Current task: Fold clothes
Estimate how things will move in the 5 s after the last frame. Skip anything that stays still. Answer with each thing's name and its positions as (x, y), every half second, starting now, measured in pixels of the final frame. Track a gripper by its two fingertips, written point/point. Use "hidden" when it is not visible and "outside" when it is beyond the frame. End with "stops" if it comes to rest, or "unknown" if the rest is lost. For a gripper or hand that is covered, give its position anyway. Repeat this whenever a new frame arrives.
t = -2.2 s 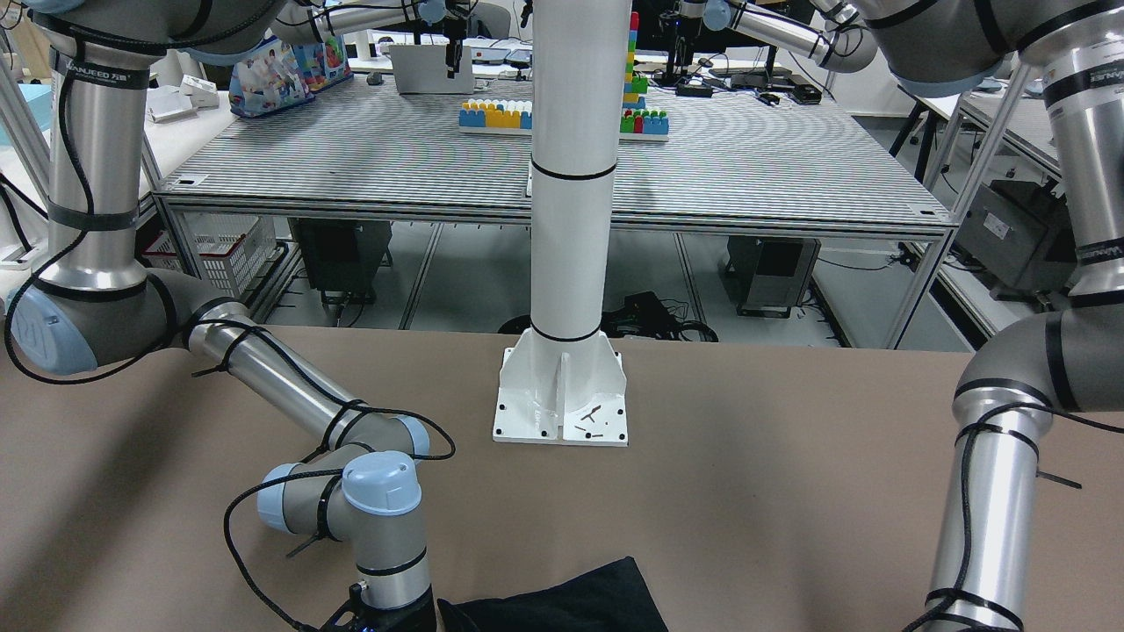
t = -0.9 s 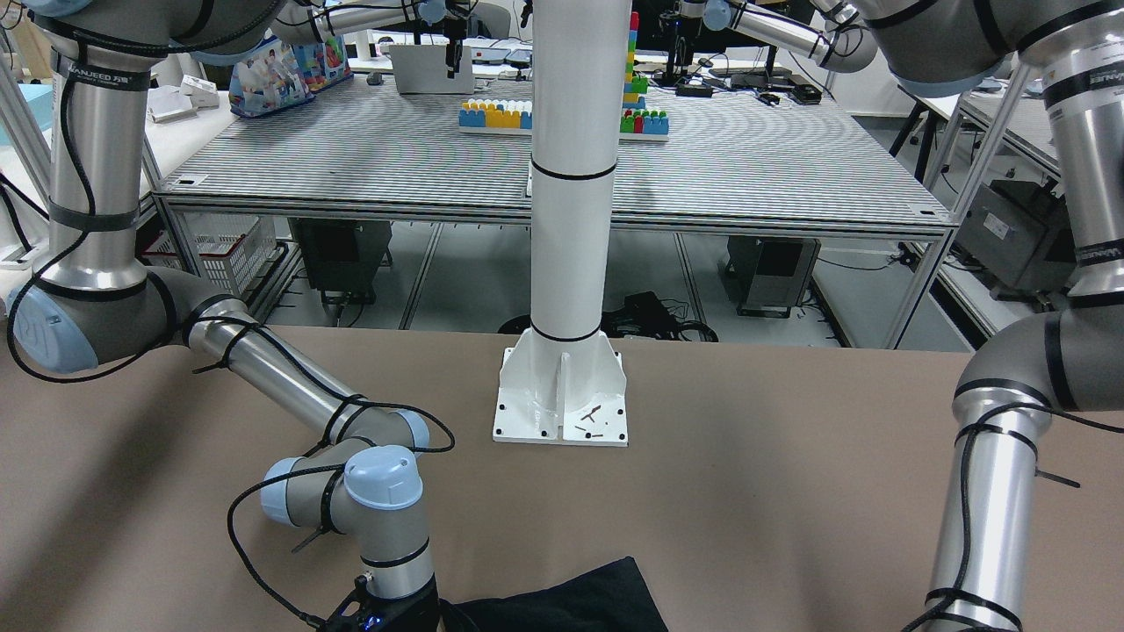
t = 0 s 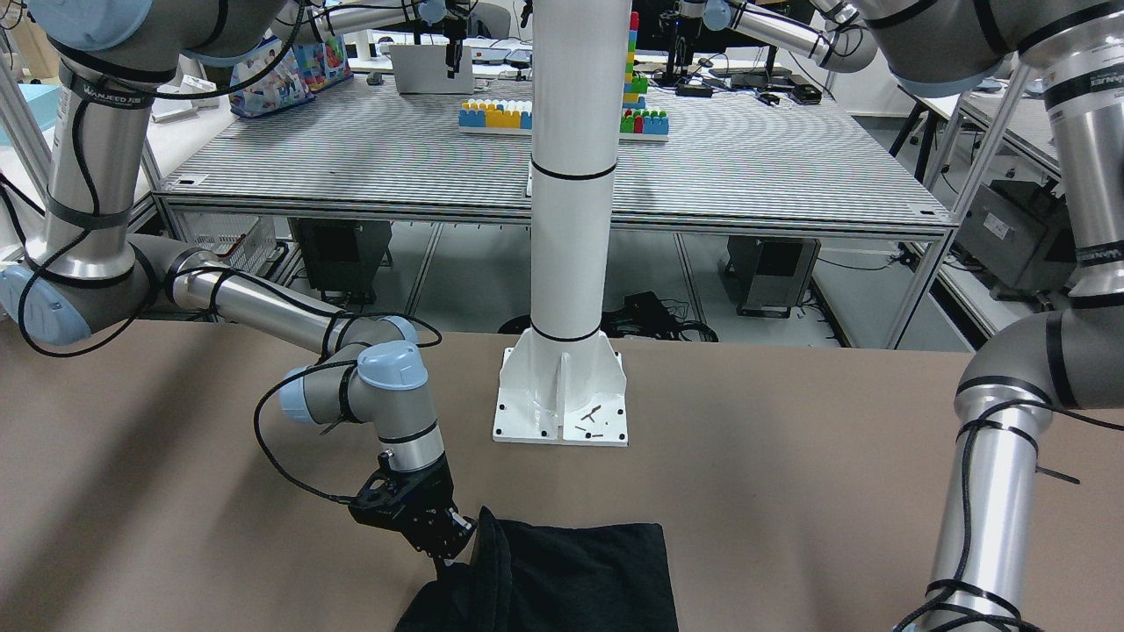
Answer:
left gripper: (439, 571)/(446, 569) (428, 574)/(441, 570) (417, 577)/(436, 572) (410, 573)/(455, 567) (407, 569)/(474, 562) outside outside outside (395, 607)/(474, 611) (424, 571)/(496, 573) (451, 535)/(517, 535)

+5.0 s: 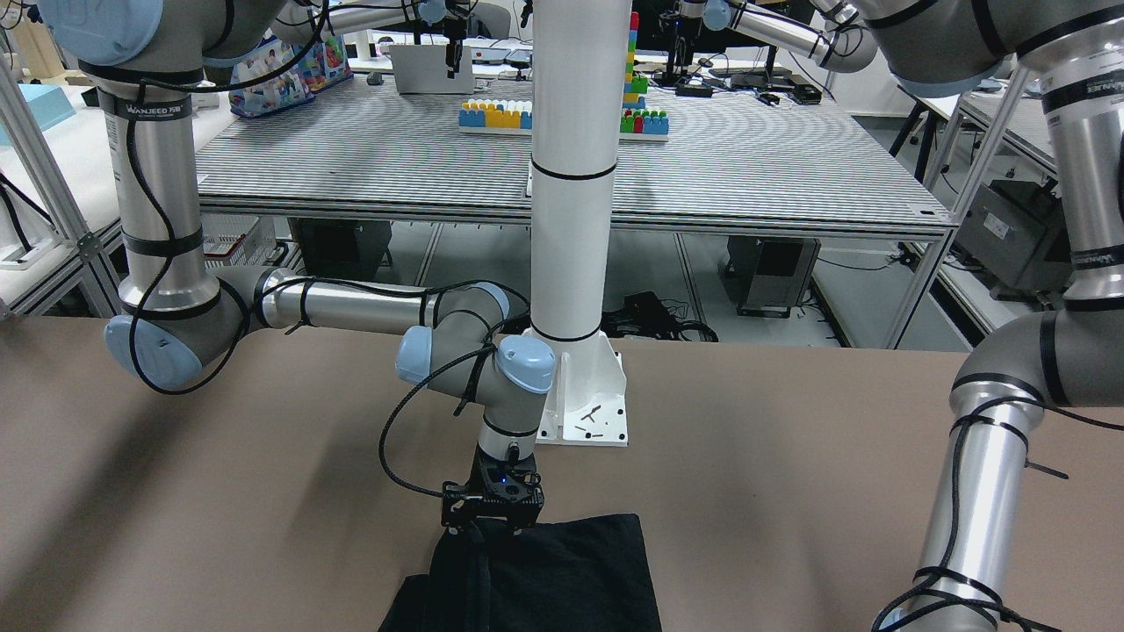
black garment: (534, 579) (534, 579) (534, 579) (524, 577) (511, 574) stops
left gripper: (451, 535)/(518, 535) (448, 534)/(498, 534) (444, 532)/(478, 532) (433, 523)/(452, 523) (422, 512)/(433, 512) (419, 521)/(452, 521) (404, 558)/(467, 558) (397, 582)/(477, 582) (392, 591)/(468, 590) (371, 605)/(440, 603) (351, 619)/(412, 616)

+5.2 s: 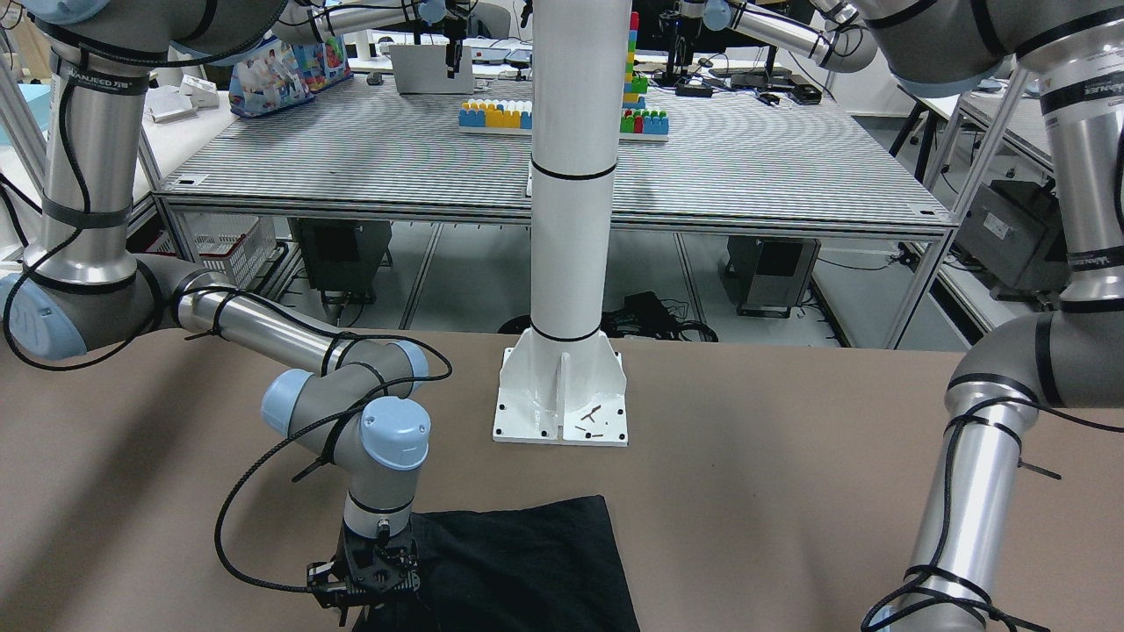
left gripper: (342, 625)/(400, 621) (367, 618)/(432, 614) outside outside outside outside outside outside outside outside outside

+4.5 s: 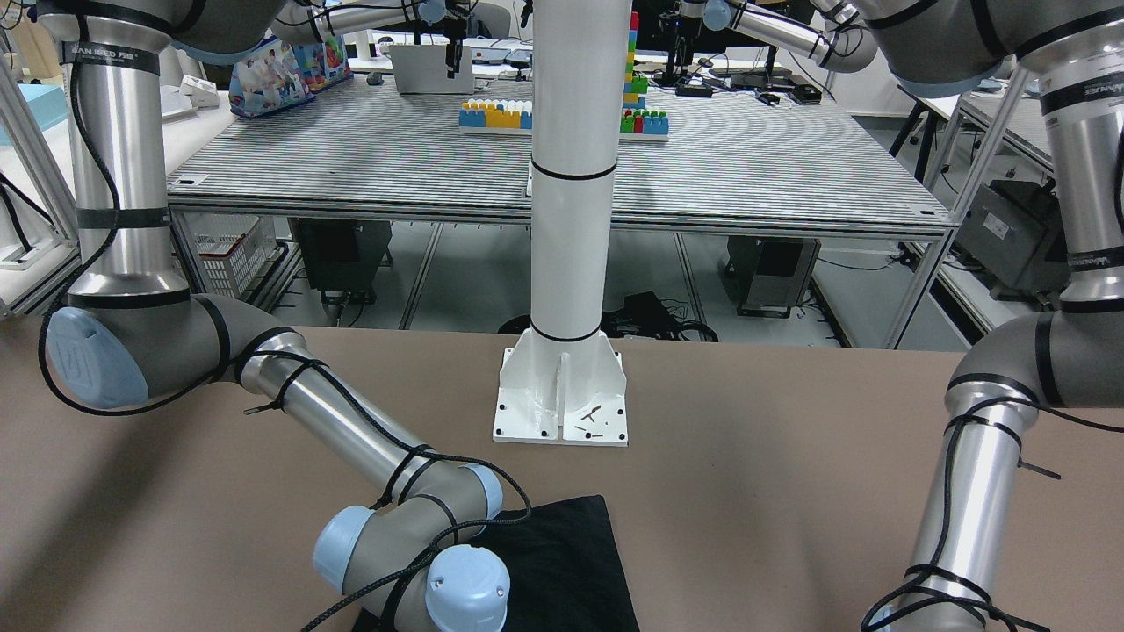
black garment: (506, 572) (506, 572) (506, 572) (506, 572) (506, 572) (506, 572) (528, 572) (554, 574) (567, 576) stops
left gripper: outside outside outside outside outside outside outside outside outside (422, 630)/(480, 621) (440, 615)/(494, 614)
right gripper: outside outside outside outside outside outside outside outside outside (699, 600)/(751, 602) (684, 569)/(730, 571)

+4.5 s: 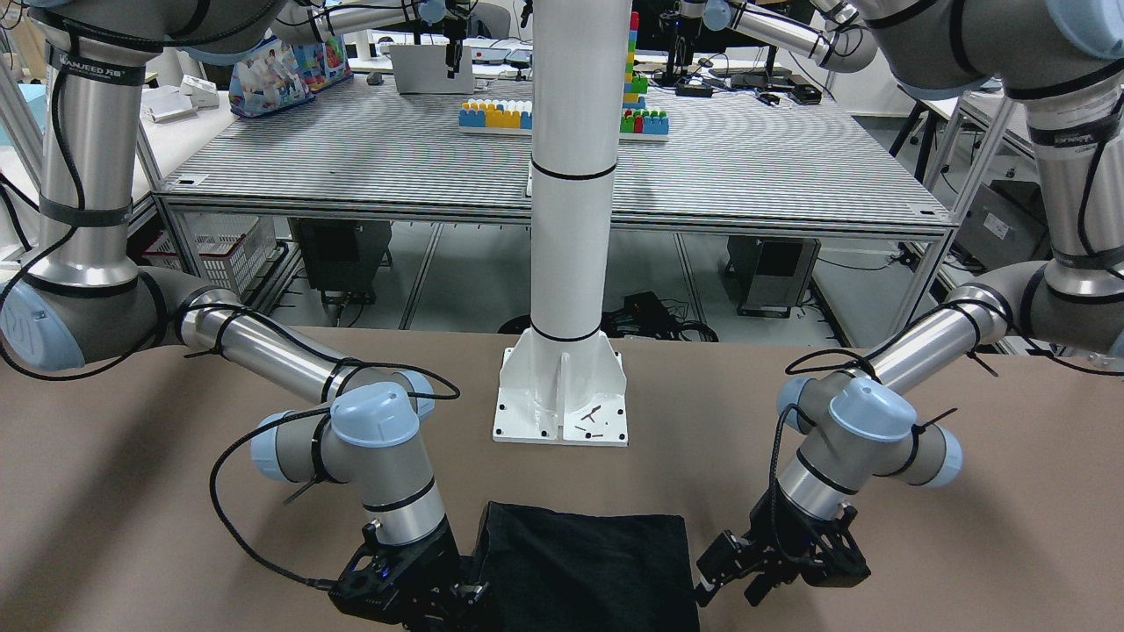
left gripper: (421, 630)/(479, 621) (440, 615)/(494, 614) (459, 599)/(508, 607) (474, 586)/(520, 600) (471, 585)/(514, 598) (454, 577)/(498, 586) (437, 568)/(481, 573) (441, 556)/(483, 560) (457, 541)/(498, 546) (465, 538)/(495, 541) (470, 540)/(486, 540)
right gripper: (699, 600)/(752, 602) (684, 569)/(730, 571) (669, 539)/(708, 540) (658, 513)/(690, 516) (662, 516)/(685, 521) (664, 515)/(680, 519) (665, 515)/(675, 517) stops

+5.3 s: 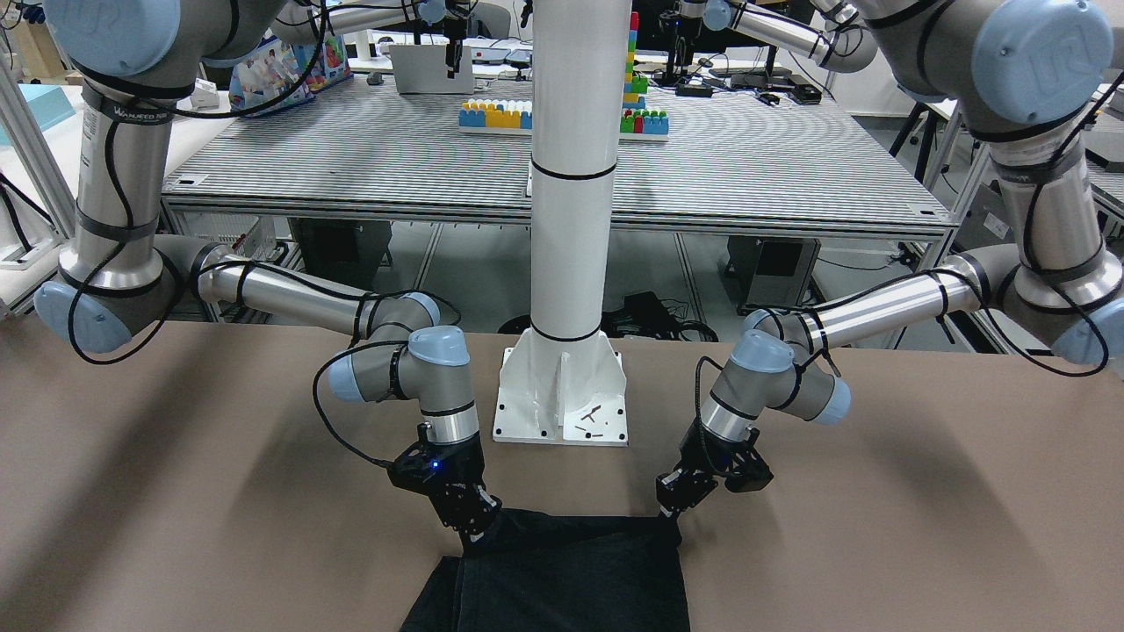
black garment: (557, 578) (558, 577) (558, 576) (559, 576) (559, 576) (546, 557) (532, 540) (524, 547) (506, 576) (487, 606) (474, 627)
left gripper: (472, 541)/(479, 539) (456, 543)/(482, 541) (439, 546)/(484, 542) (451, 548)/(482, 545) (467, 551)/(479, 549) (463, 506)/(470, 504) (452, 470)/(460, 468) (441, 481)/(450, 479) outside outside outside
right gripper: (664, 514)/(671, 516) (664, 514)/(671, 516) (664, 514)/(671, 516) (663, 514)/(670, 516) (662, 514)/(669, 516) (647, 481)/(653, 483) (632, 459)/(640, 461) (632, 479)/(641, 483) outside outside outside

